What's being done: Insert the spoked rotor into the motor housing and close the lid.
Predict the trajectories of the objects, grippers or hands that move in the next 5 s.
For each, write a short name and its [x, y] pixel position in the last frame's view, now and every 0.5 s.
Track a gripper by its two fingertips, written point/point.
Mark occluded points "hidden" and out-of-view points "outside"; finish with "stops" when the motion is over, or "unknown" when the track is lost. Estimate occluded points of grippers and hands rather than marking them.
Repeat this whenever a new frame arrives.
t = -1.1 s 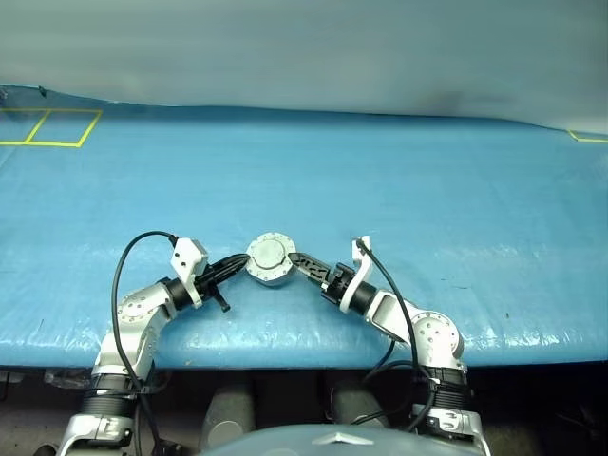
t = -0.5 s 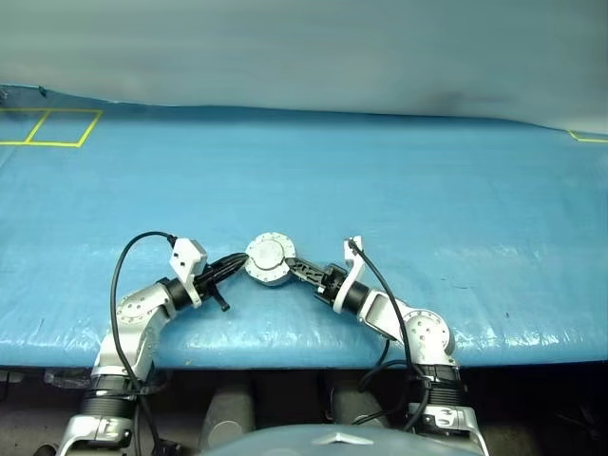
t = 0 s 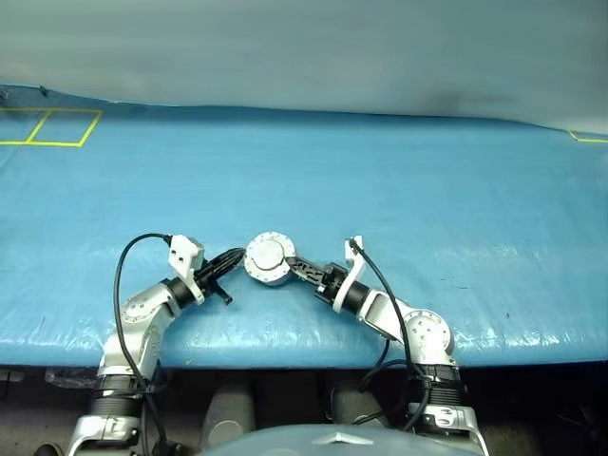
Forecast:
round silver motor housing with lid: [270, 258] [306, 203] [290, 200] [274, 206] [258, 212] [255, 215] [220, 221] [164, 217] [155, 221] [161, 218] [154, 221]
left gripper: [244, 249]/[245, 252] [245, 225]/[242, 235] [255, 217]/[251, 229] [259, 209]/[255, 224] [264, 201]/[259, 219] [261, 205]/[256, 223] [225, 210]/[222, 228] [162, 202]/[164, 220] [122, 194]/[138, 203] [136, 179]/[167, 172] [283, 233]/[305, 269]
right gripper: [285, 257]/[288, 269] [321, 208]/[322, 221] [307, 205]/[309, 218] [293, 210]/[296, 224] [278, 215]/[283, 229] [281, 215]/[286, 229] [292, 216]/[293, 230] [303, 239]/[283, 252] [310, 234]/[290, 246] [340, 210]/[318, 224] [371, 219]/[350, 237]

